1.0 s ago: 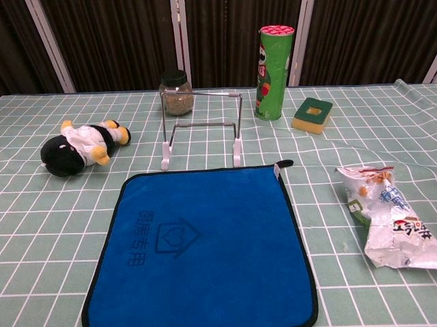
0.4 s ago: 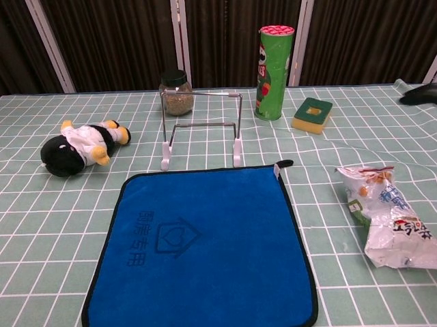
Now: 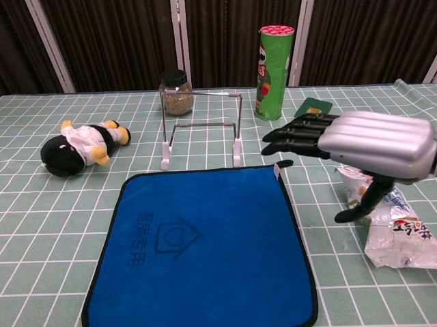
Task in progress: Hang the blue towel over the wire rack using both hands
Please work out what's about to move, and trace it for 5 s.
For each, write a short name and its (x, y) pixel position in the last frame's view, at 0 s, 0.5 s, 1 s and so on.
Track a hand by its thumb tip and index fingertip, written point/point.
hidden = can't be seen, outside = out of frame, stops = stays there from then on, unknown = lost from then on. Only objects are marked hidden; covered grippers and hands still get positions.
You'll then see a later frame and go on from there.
blue towel: (201, 247) (201, 247) (201, 247) (201, 247) (200, 247) (197, 247) (196, 248) (192, 247) stops
left robot hand: outside outside outside outside outside outside outside (46, 201)/(90, 153) (96, 240)/(138, 202) (101, 242)/(142, 209) (110, 244)/(150, 212)
right robot hand: (336, 219)/(262, 153) (300, 230)/(232, 183) (296, 231)/(230, 189) (292, 232)/(226, 189) (282, 229)/(225, 195) (273, 223)/(240, 208) (268, 223)/(257, 217) (260, 215)/(252, 210) (261, 210)/(252, 205) (262, 208)/(254, 203) (266, 205)/(257, 200)

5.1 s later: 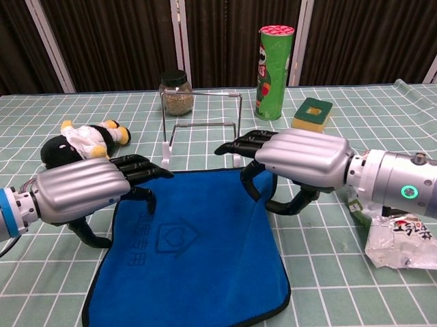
blue towel: (192, 246) (194, 245) (196, 245) (200, 220) (206, 179) (196, 111) (181, 62) (180, 56) (192, 93) (194, 115) (191, 129)
left robot hand: (111, 244)/(152, 213) (117, 240)/(156, 211) (128, 232)/(156, 217) (127, 197)/(145, 188) (123, 141)/(140, 125) (110, 74)/(127, 58) (100, 28)/(115, 14) (102, 28)/(115, 17) (114, 72)/(127, 56) (119, 94)/(134, 79) (120, 107)/(135, 91)
right robot hand: (266, 205)/(257, 200) (268, 204)/(260, 200) (268, 203)/(260, 199) (270, 171)/(262, 165) (273, 116)/(263, 109) (264, 53)/(255, 43) (256, 18)/(248, 11) (257, 18)/(249, 13) (269, 56)/(262, 45) (271, 80)/(265, 69) (272, 96)/(268, 82)

